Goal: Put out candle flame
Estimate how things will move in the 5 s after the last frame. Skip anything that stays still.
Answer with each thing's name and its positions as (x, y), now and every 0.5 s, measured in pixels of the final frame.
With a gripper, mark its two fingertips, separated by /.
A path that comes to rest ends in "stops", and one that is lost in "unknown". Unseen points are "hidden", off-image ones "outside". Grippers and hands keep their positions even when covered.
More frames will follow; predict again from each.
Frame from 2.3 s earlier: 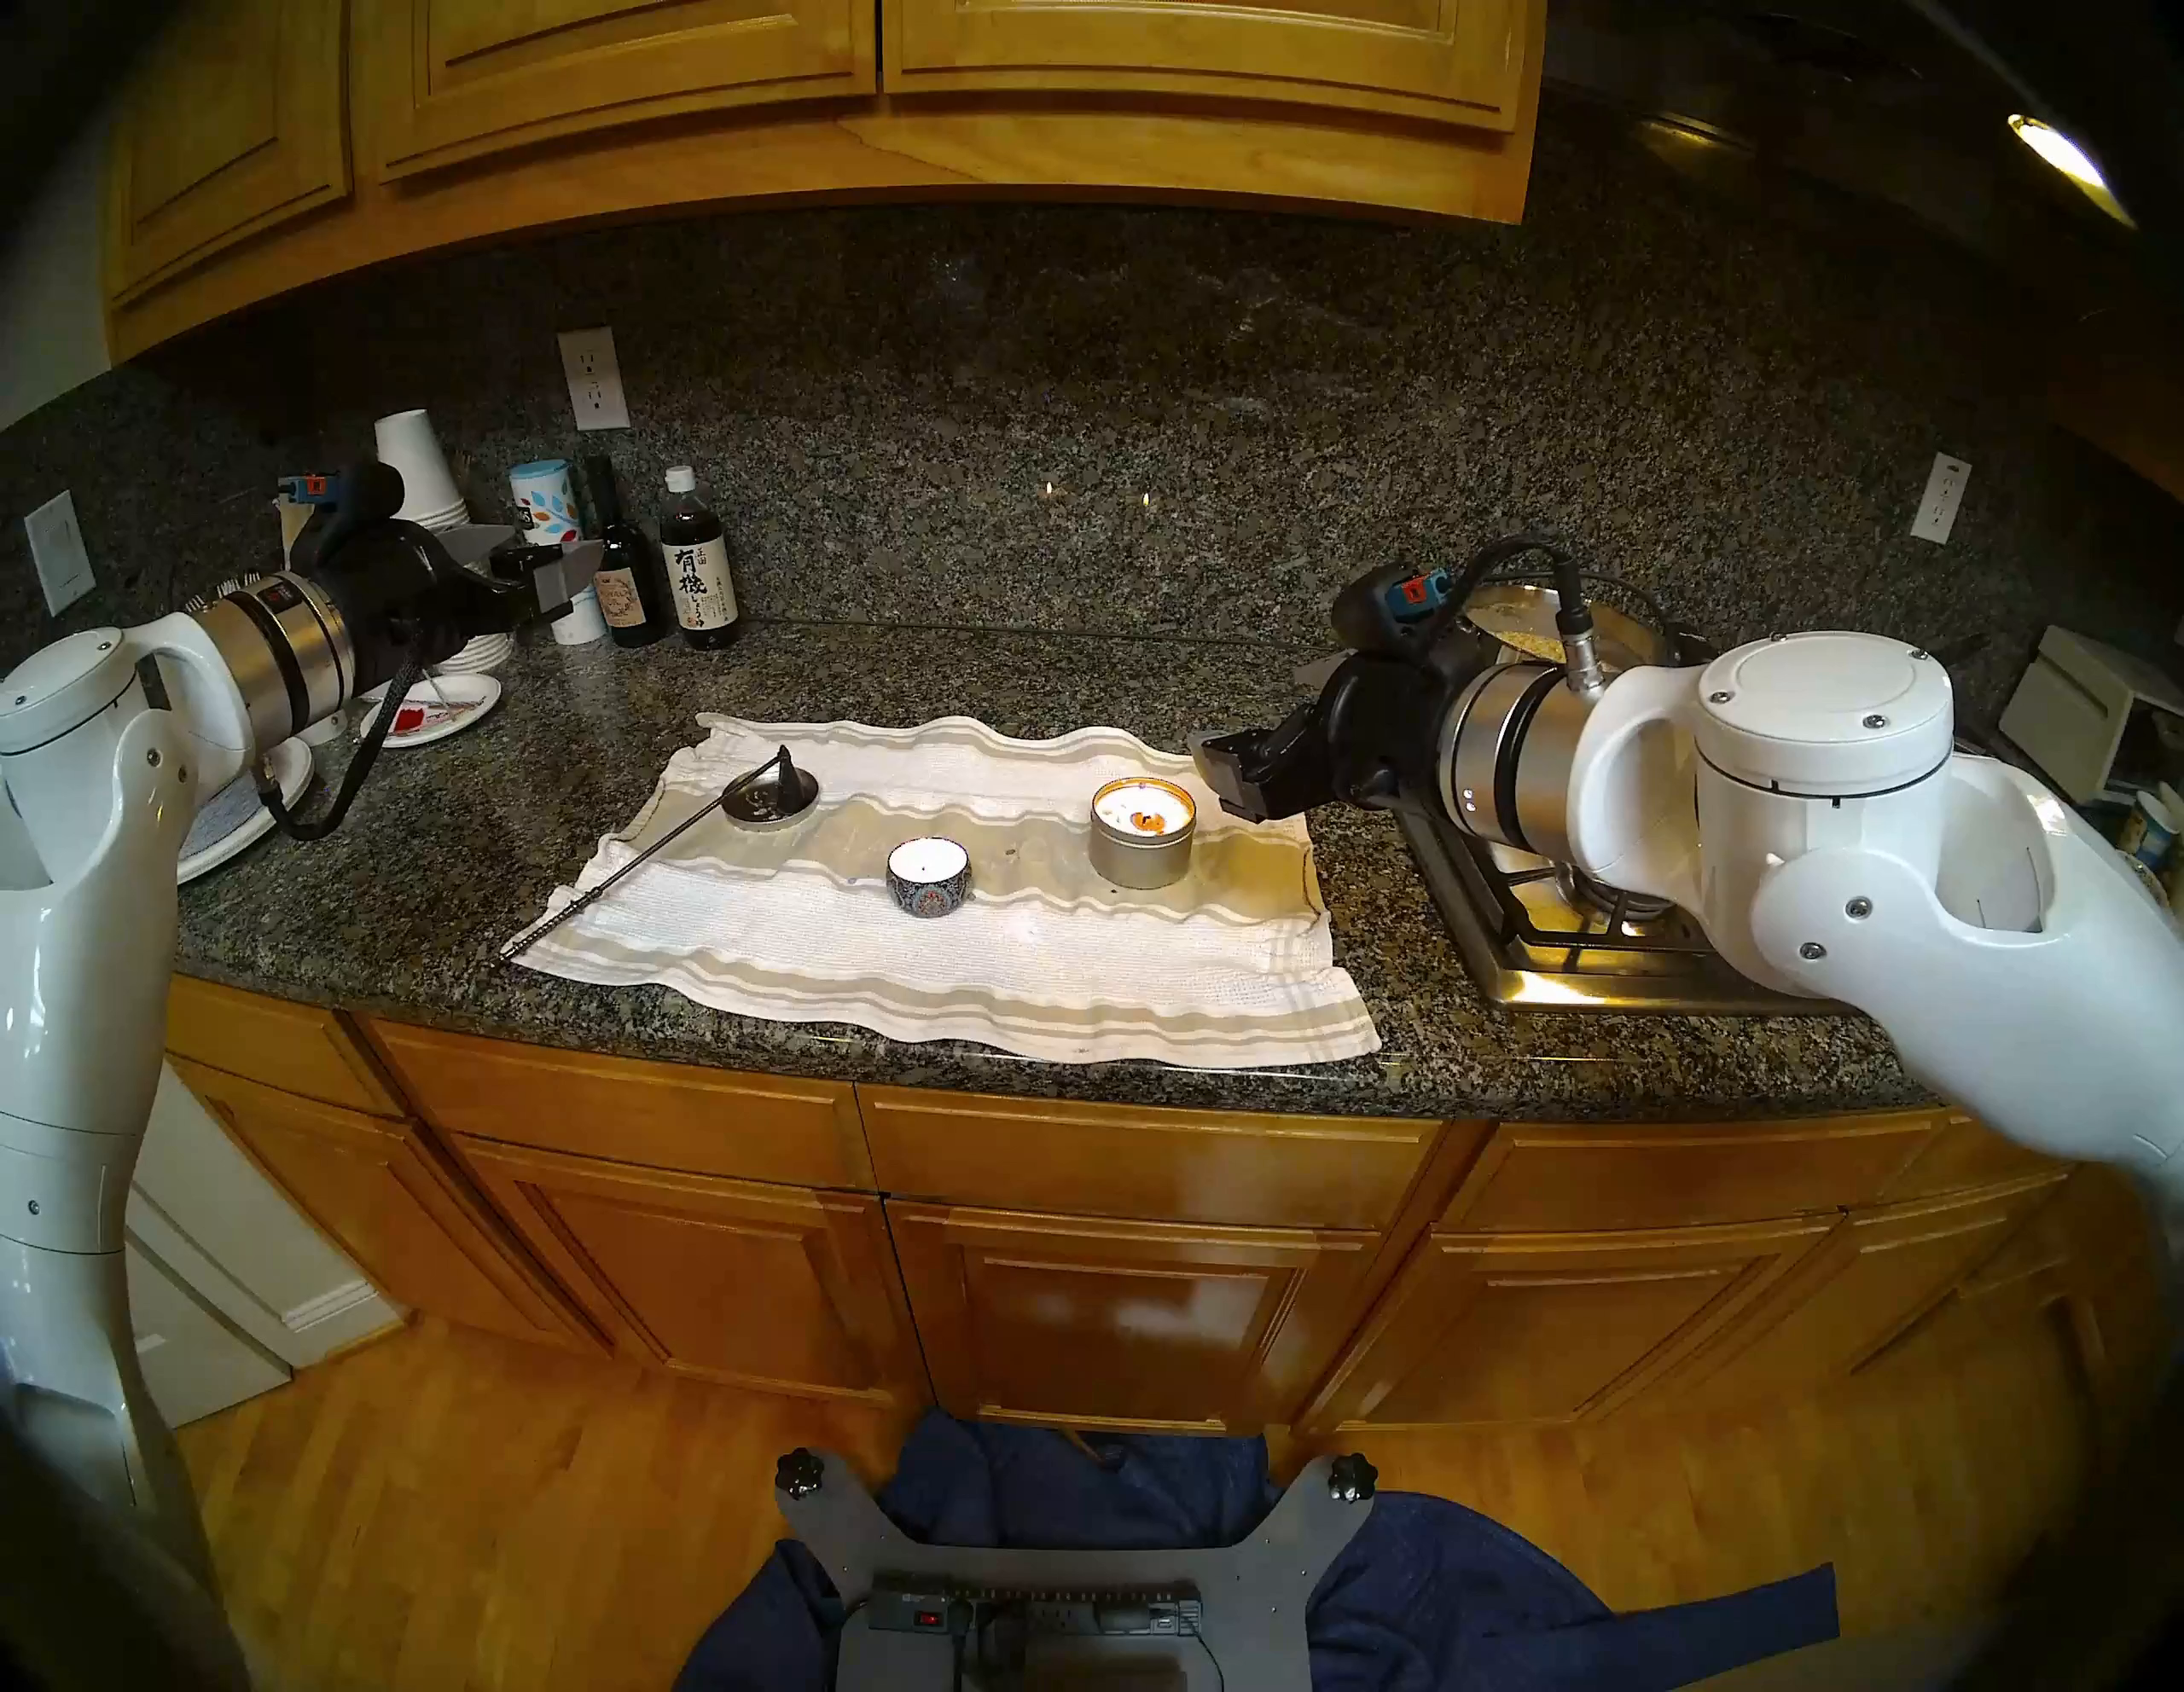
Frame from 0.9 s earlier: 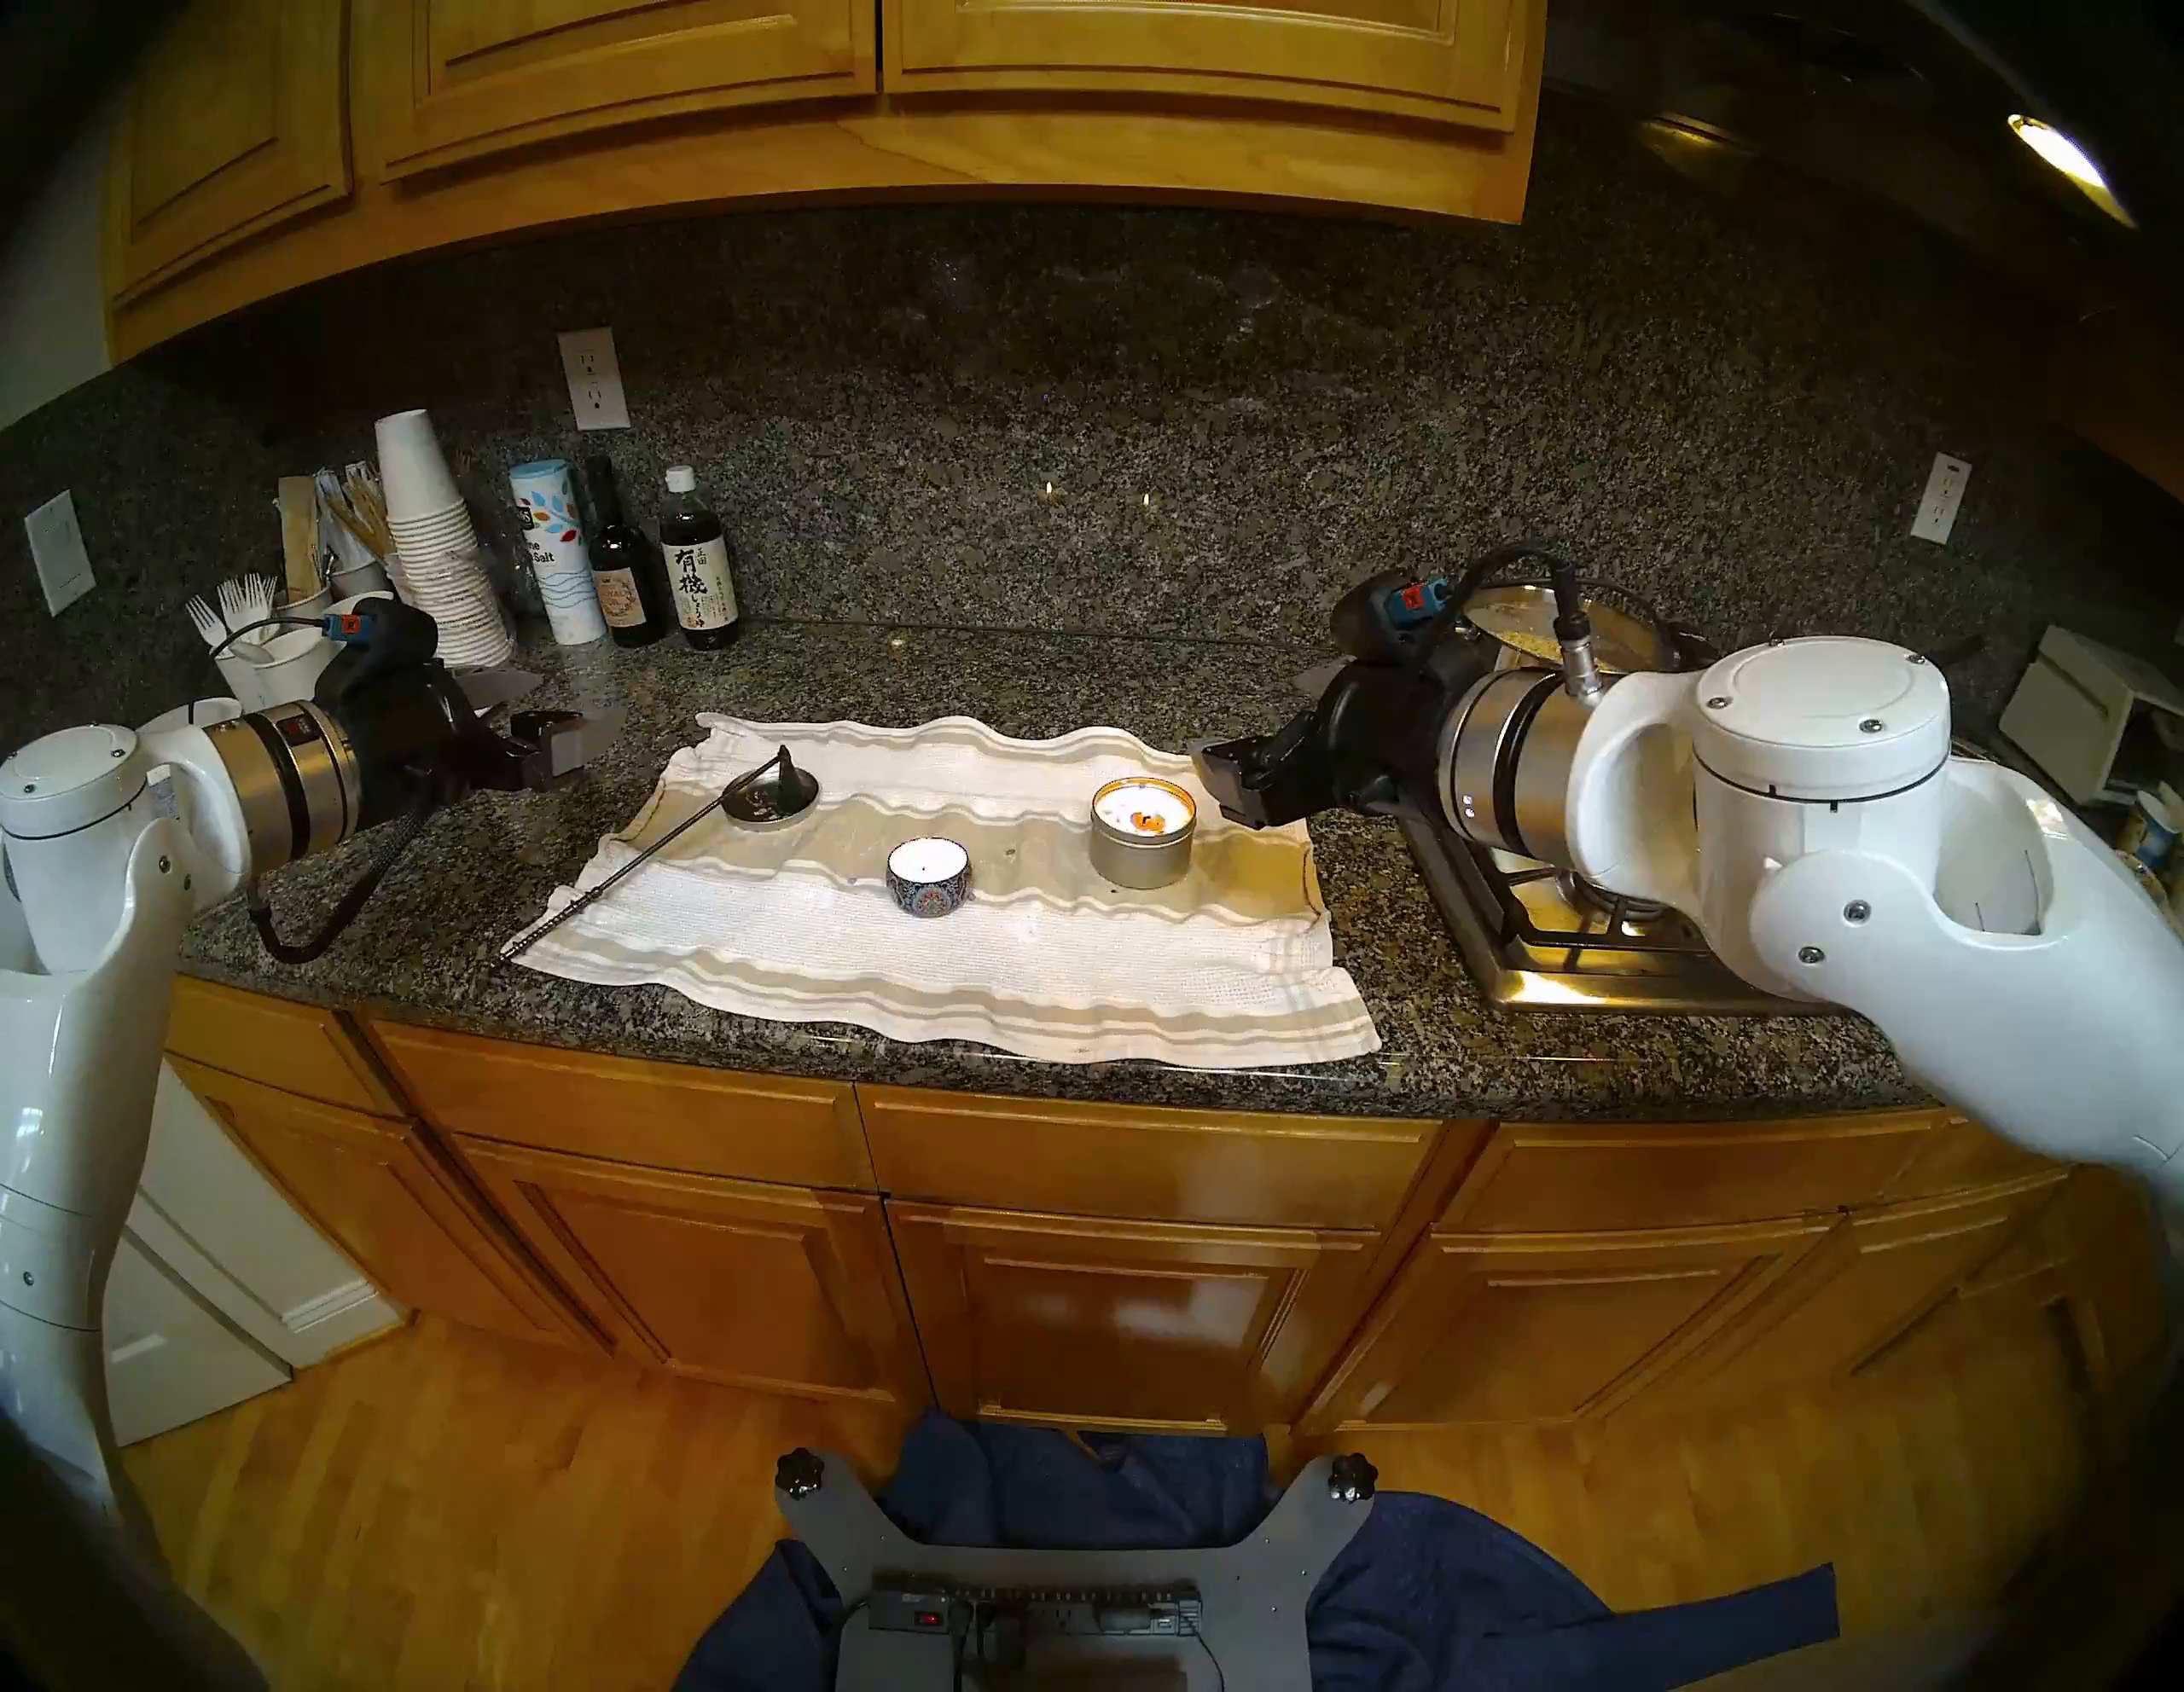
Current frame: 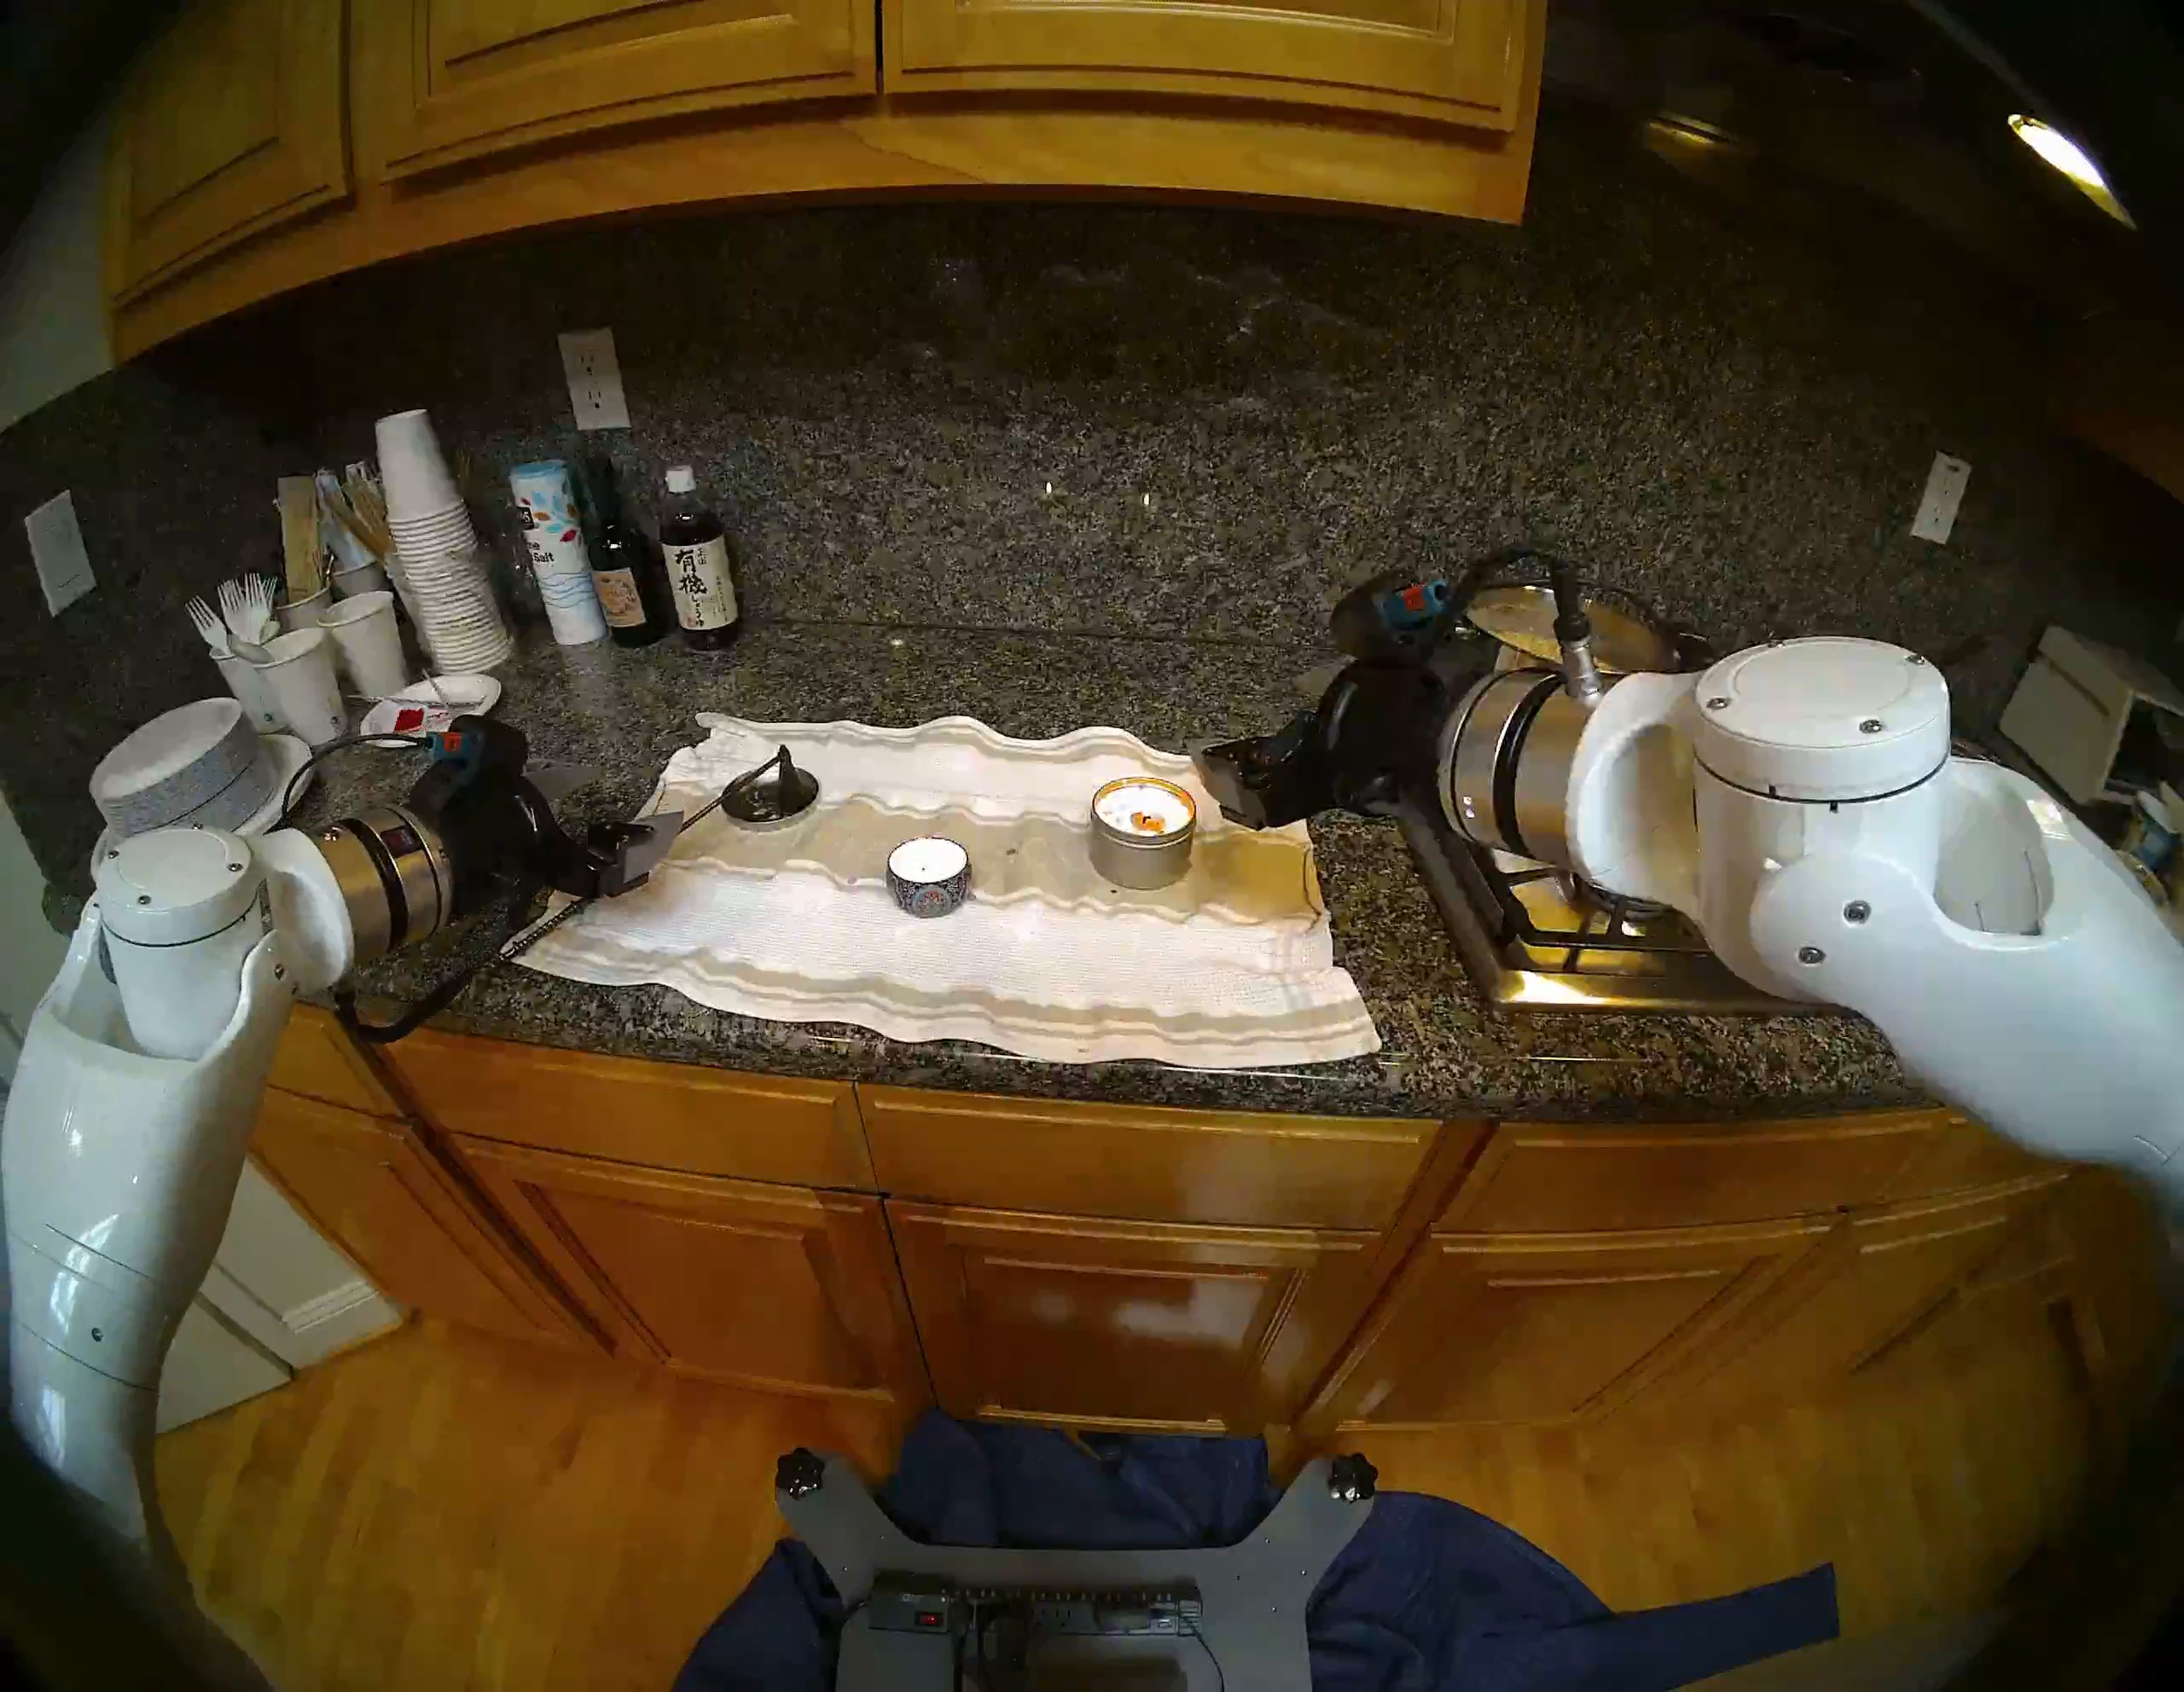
black long-handled candle snuffer: (662, 843) (662, 843) (662, 843) (662, 843) (662, 843) (662, 843) (664, 839) (670, 826) (698, 792) (741, 748) (768, 755)
robot's left gripper: (558, 782)/(640, 828) (591, 804)/(654, 847) (598, 832)/(645, 865) (597, 828)/(641, 859) (604, 844)/(647, 875) (618, 860)/(645, 880) (630, 857)/(636, 861) (638, 846)/(641, 848) (652, 799)/(655, 801) (669, 771)/(671, 774) (697, 791)/(699, 794)

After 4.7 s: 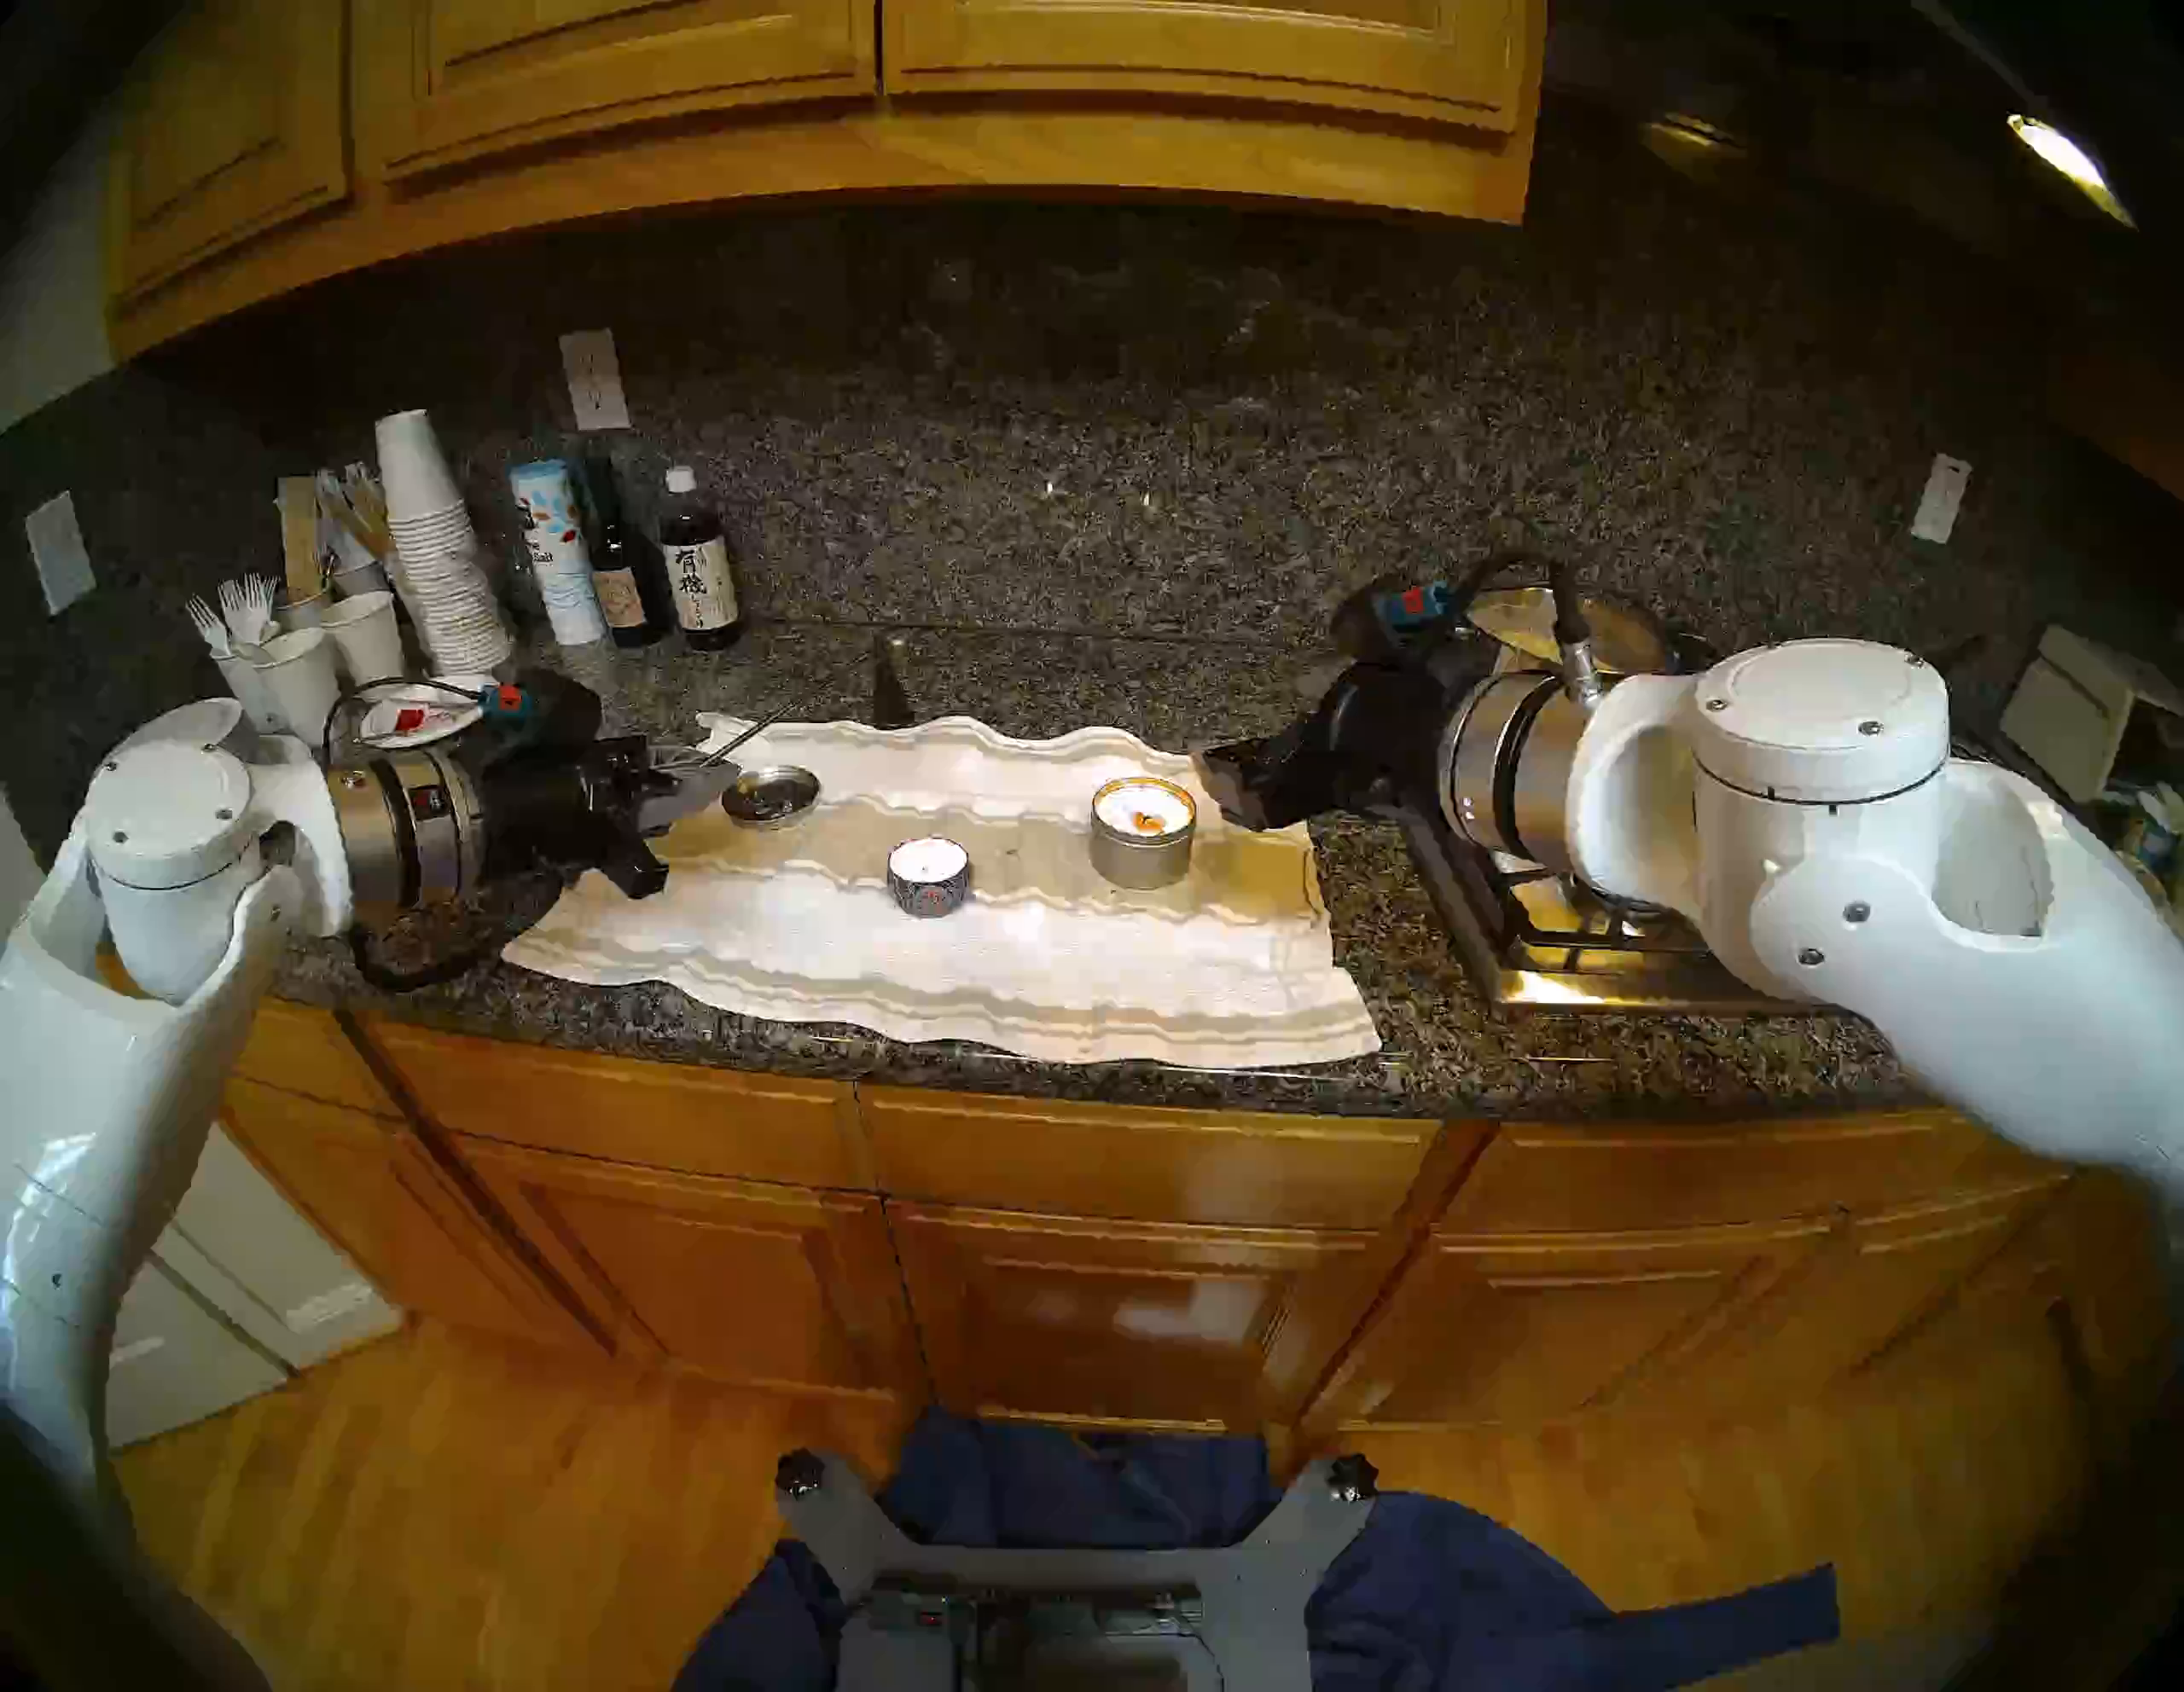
black long-handled candle snuffer: (758, 730) (775, 771) (768, 808) (771, 840) (775, 860) (780, 875) (786, 880) (788, 880) (789, 879) (792, 871) (796, 849)
robot's left gripper: (682, 772)/(684, 775) (695, 816)/(697, 819) (697, 846)/(699, 849) (701, 875)/(703, 878) (706, 899)/(708, 902) (707, 909)/(709, 913) (713, 915)/(715, 918) (714, 912)/(716, 916) (717, 912)/(719, 915) (719, 898)/(721, 901) (719, 869)/(722, 872)

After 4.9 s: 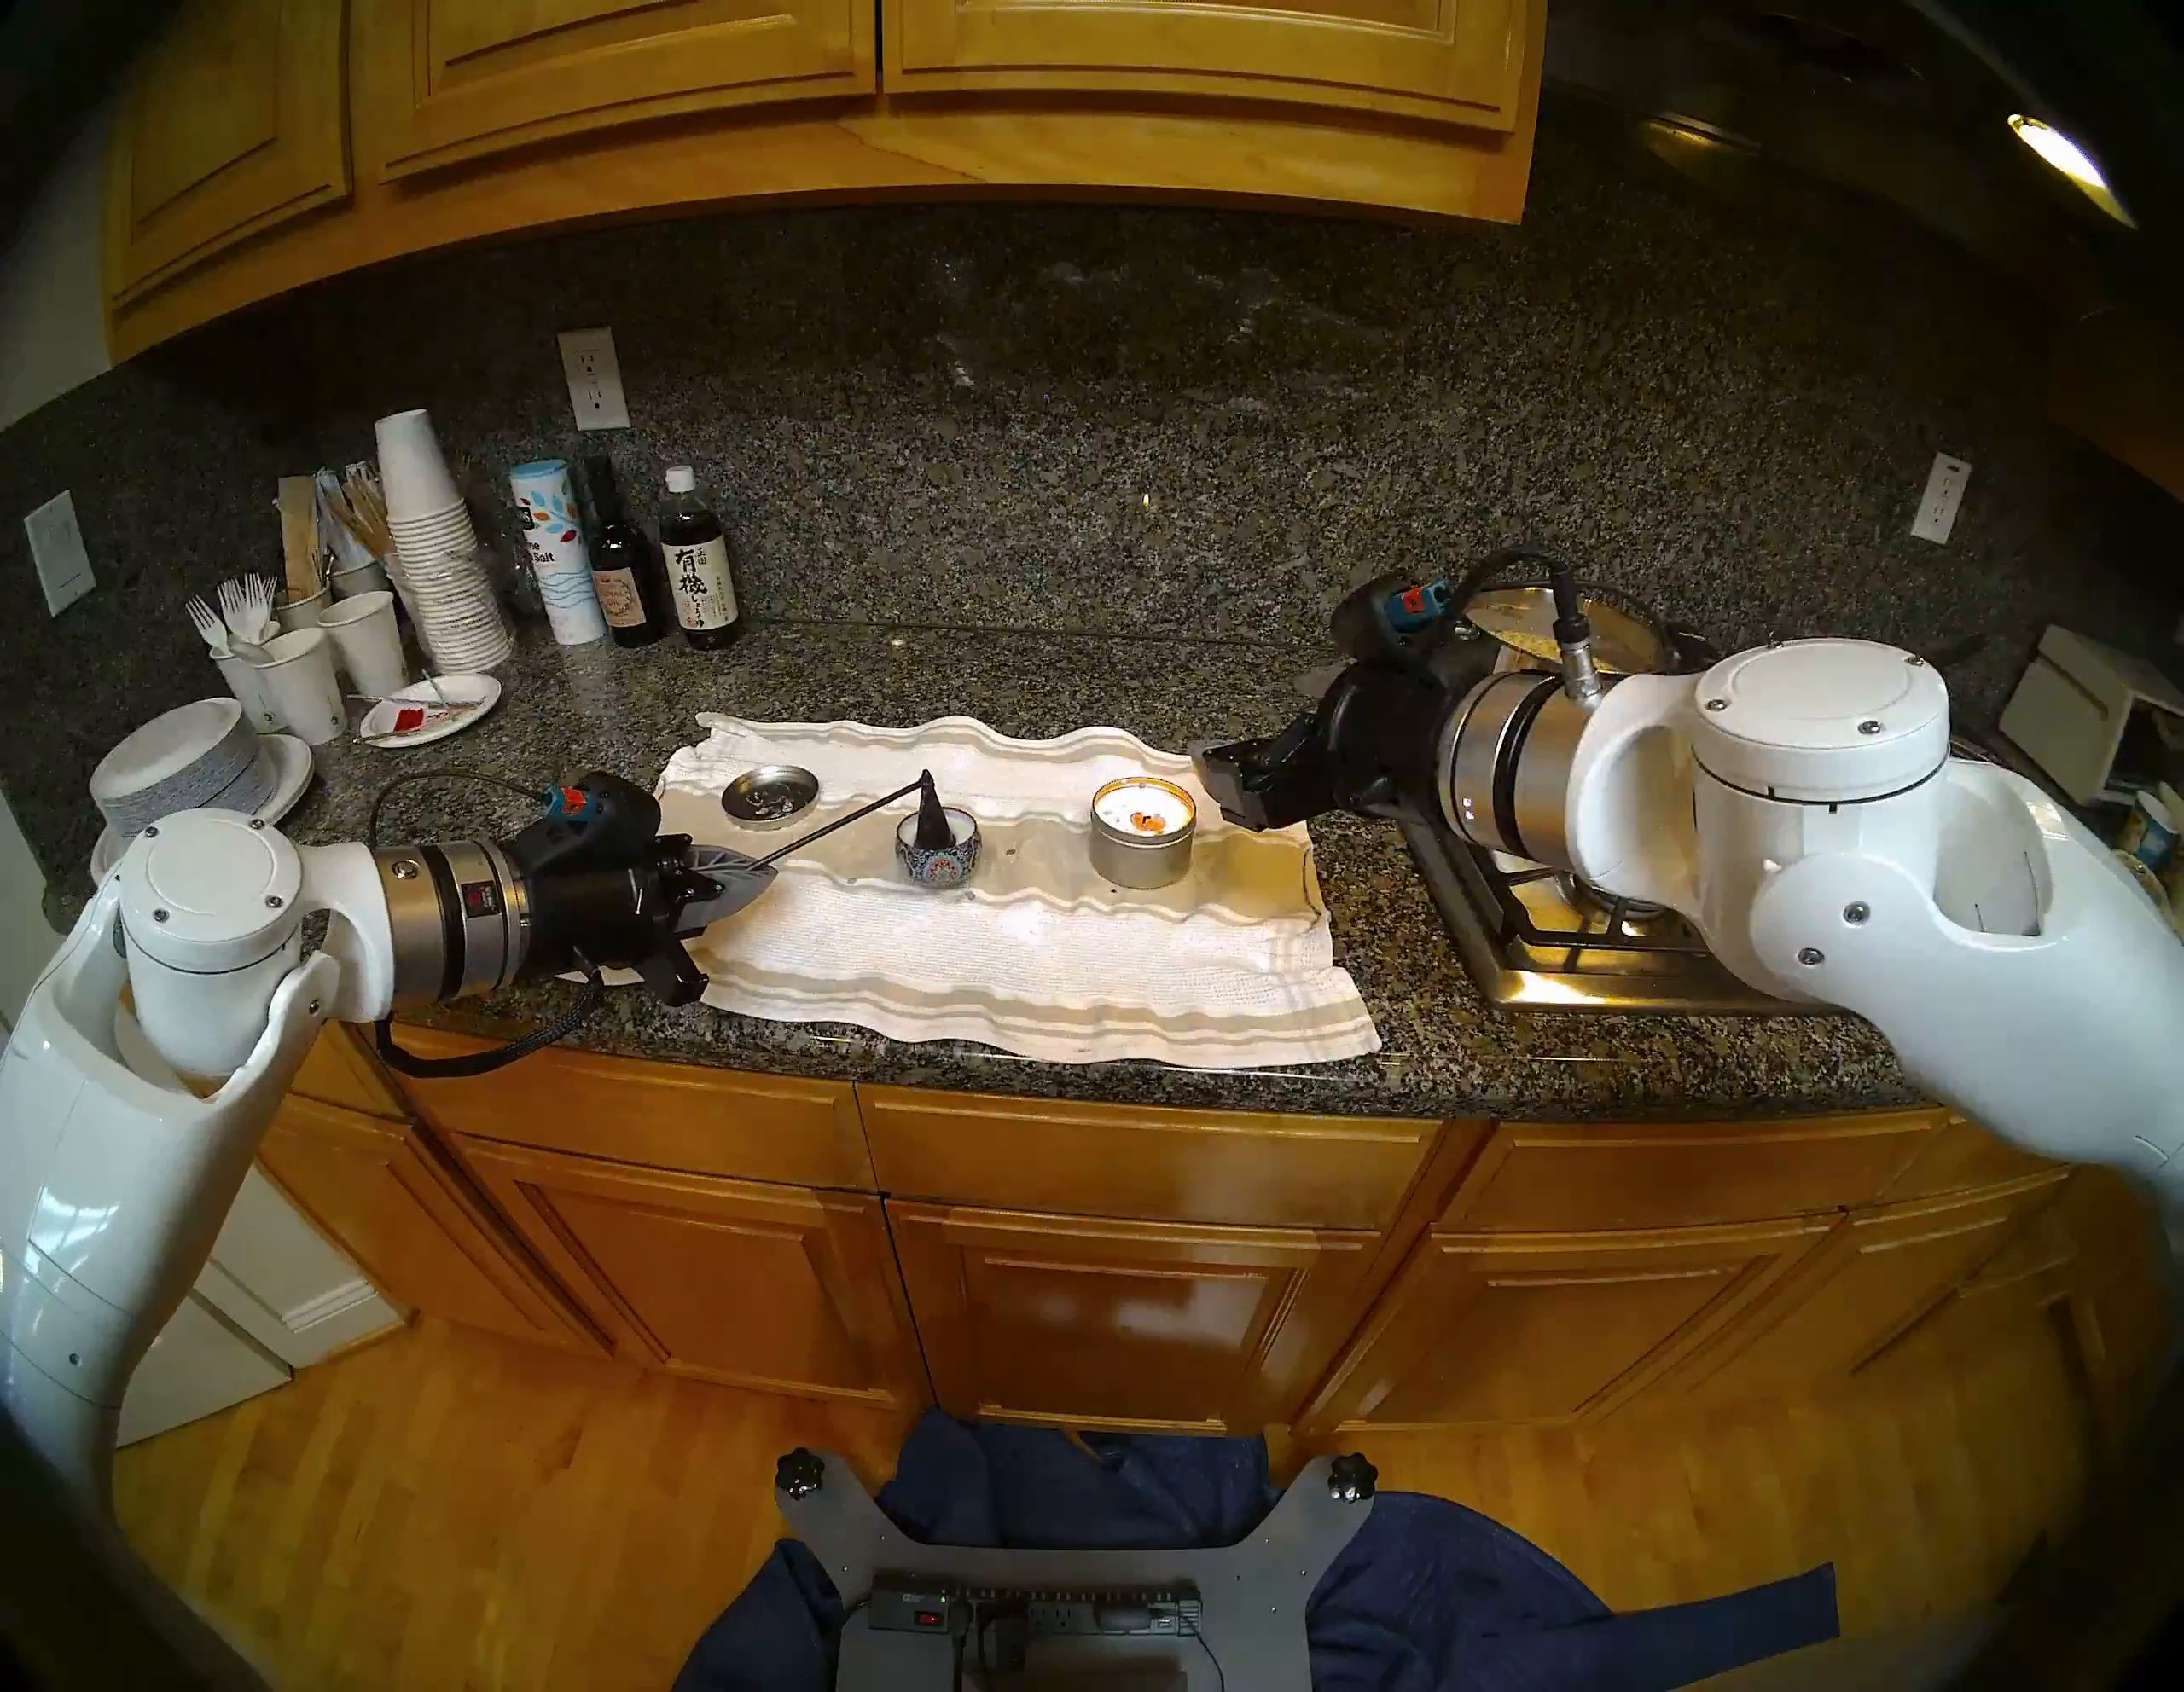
black long-handled candle snuffer: (795, 846) (802, 861) (805, 870) (804, 871) (802, 878) stops
robot's left gripper: (721, 873)/(724, 877) (722, 887)/(725, 891) (732, 902)/(734, 905) (728, 899)/(730, 902) (727, 907)/(729, 910) (729, 915)/(732, 918) stops
robot's right gripper: (1342, 691)/(1240, 752) (1342, 691)/(1240, 752) (1317, 706)/(1217, 769) (1217, 742)/(1122, 806) (1122, 773)/(1046, 829) (1035, 827)/(1023, 837) (1001, 860)/(998, 862) (991, 884)/(989, 886) (980, 881)/(978, 883) (977, 900)/(975, 902) (974, 871)/(971, 873)

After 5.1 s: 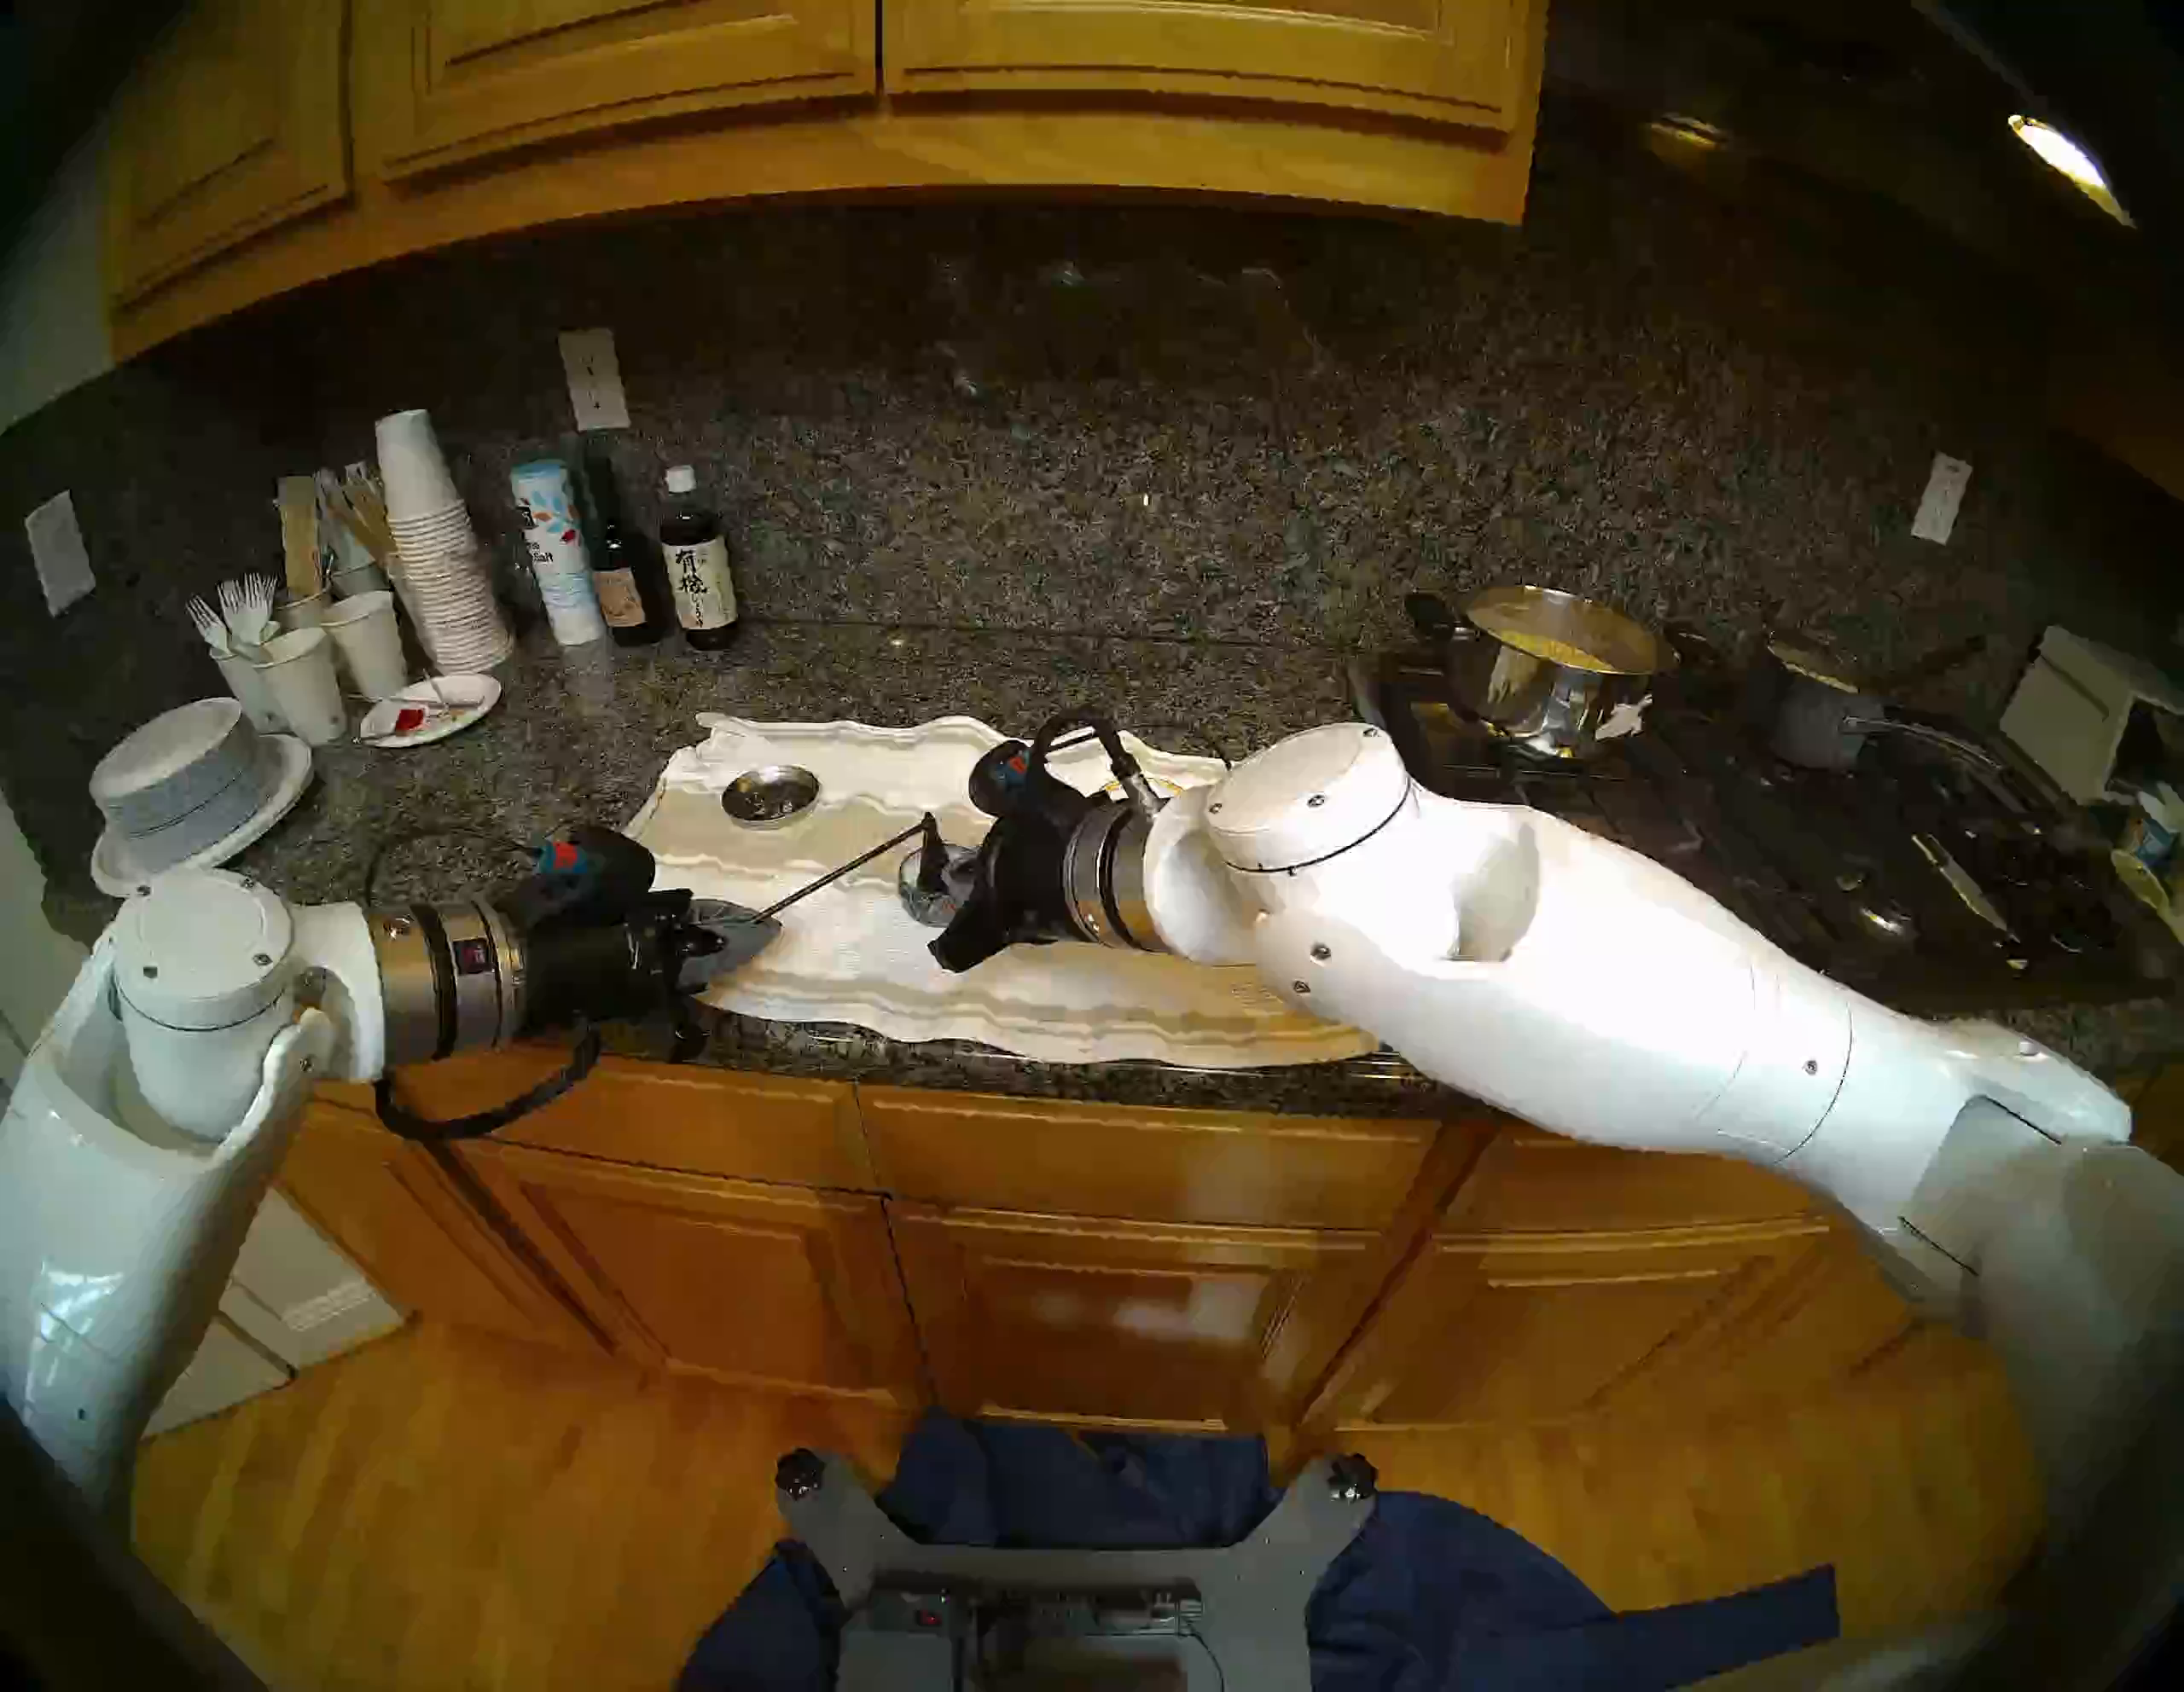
black long-handled candle snuffer: (798, 894) (795, 894) (793, 887) (791, 881) (788, 872) (789, 847) (796, 749) (836, 721) (896, 740) (938, 755) (968, 757)
robot's left gripper: (723, 928)/(726, 931) (722, 926)/(724, 929) (722, 924)/(724, 927) (719, 919)/(722, 922) (718, 911)/(721, 913) (716, 908)/(718, 911) (707, 801)/(709, 804) (741, 736)/(744, 740) (817, 790)/(819, 793) (868, 793)/(871, 796) (896, 785)/(898, 788)
robot's right gripper: (976, 871)/(974, 873) (982, 878)/(980, 879) (980, 879)/(977, 880) (976, 880)/(974, 882) (985, 854)/(983, 856) (1032, 752)/(1030, 754) (1115, 693)/(1112, 695) (1177, 686)/(1174, 688) (1250, 687)/(1247, 688) (1271, 707)/(1268, 709) (1279, 720)/(1276, 722)

